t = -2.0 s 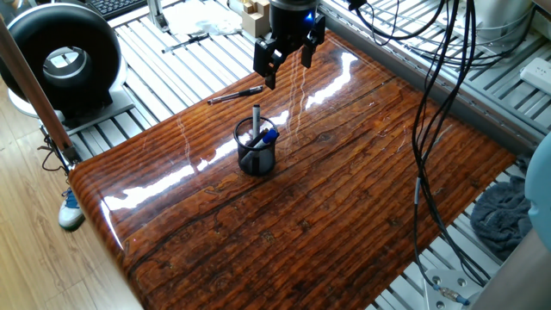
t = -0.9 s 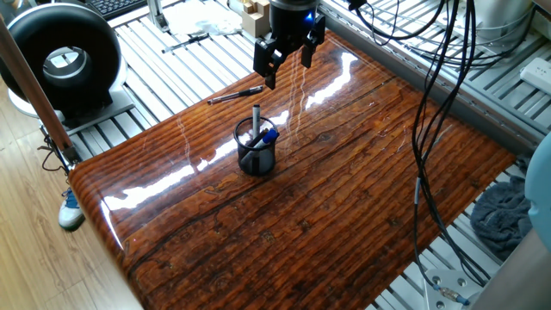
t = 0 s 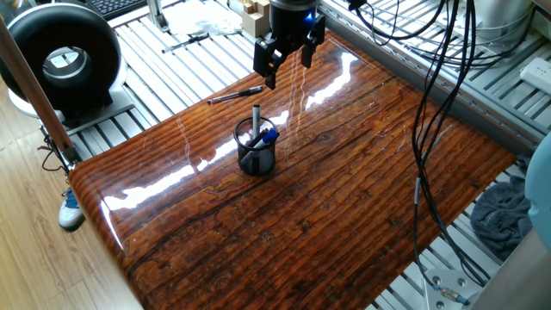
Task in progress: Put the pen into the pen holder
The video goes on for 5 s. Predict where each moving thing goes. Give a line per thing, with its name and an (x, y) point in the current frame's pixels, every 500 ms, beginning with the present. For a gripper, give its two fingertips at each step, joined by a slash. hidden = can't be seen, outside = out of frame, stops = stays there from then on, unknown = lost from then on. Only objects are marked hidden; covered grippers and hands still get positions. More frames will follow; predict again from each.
gripper: (272, 86)/(305, 68) (287, 82)/(288, 82) (285, 81)/(285, 81) (284, 81)/(285, 81) (284, 81)/(285, 81) (284, 81)/(285, 81) (285, 81)/(285, 81) (289, 78)/(289, 78) (293, 71)/(293, 71) stops

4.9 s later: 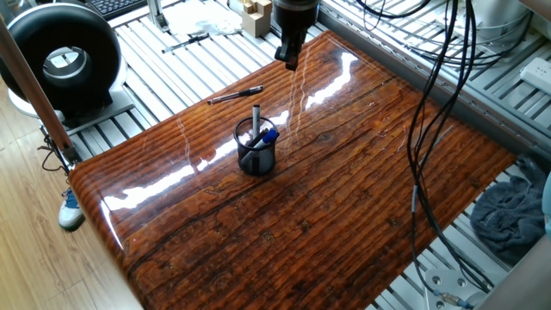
gripper: (291, 69)/(292, 68) (291, 64)/(291, 63) (291, 64)/(291, 63) (298, 62)/(298, 61) (303, 64)/(303, 63) (306, 72)/(306, 71) (298, 68)/(298, 65) (286, 61)/(286, 56) (275, 70)/(274, 63) (268, 75)/(266, 66) (264, 76)/(262, 67)

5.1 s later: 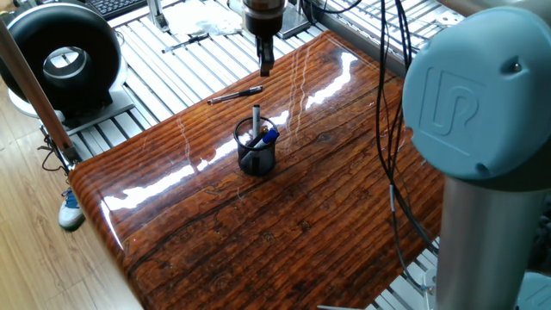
gripper: (264, 76)/(263, 67) (265, 78)/(264, 68) (262, 79)/(261, 69) (256, 78)/(254, 69) (244, 78)/(241, 68) (247, 85)/(244, 76) (253, 95)/(249, 86) stops

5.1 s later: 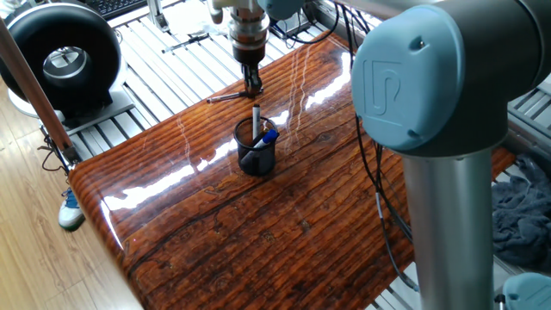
black and clear pen: (235, 96) (238, 91) (245, 85) (246, 78) (250, 74) (255, 73) (264, 78) (277, 79) (283, 85) (289, 90) (293, 88)
gripper: (250, 94)/(249, 91) (252, 90)/(252, 90) (259, 84)/(259, 84) (262, 76)/(262, 76) (266, 70)/(266, 69) (269, 69)/(269, 69) (279, 74)/(279, 74) (293, 74)/(293, 74) (299, 80)/(299, 80) (306, 85)/(306, 85) (310, 82)/(310, 82)

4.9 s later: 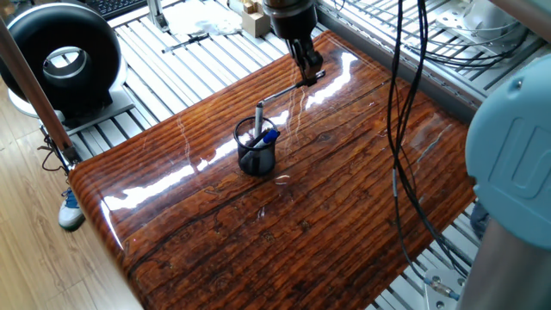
black and clear pen: (293, 88) (293, 89) (289, 96) (282, 108) (279, 108) (275, 109) (271, 110) (275, 104) (278, 98) (275, 97) (274, 102)
gripper: (309, 83)/(309, 83) (310, 82)/(310, 82) (305, 94)/(304, 94) (299, 103)/(299, 103) (296, 101)/(296, 100) (286, 102)/(286, 101) (288, 104)/(288, 103) (297, 92)/(297, 92) (291, 90)/(291, 90) (290, 89)/(289, 88) (285, 97)/(285, 97)

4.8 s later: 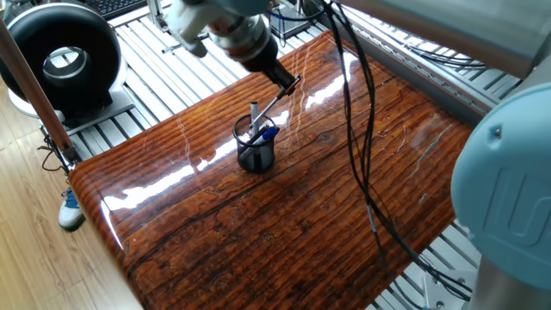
black and clear pen: (275, 102) (272, 102) (271, 102) (267, 101) (264, 104) (266, 111) (268, 123) stops
gripper: (289, 92)/(288, 91) (285, 96)/(284, 96) (286, 91)/(285, 91) (283, 88)/(283, 88) (278, 94)/(278, 93) (280, 104)/(276, 97) (281, 112)/(273, 97) (280, 115)/(273, 101) (273, 107)/(273, 106) (270, 102)/(269, 101) (275, 94)/(275, 94)

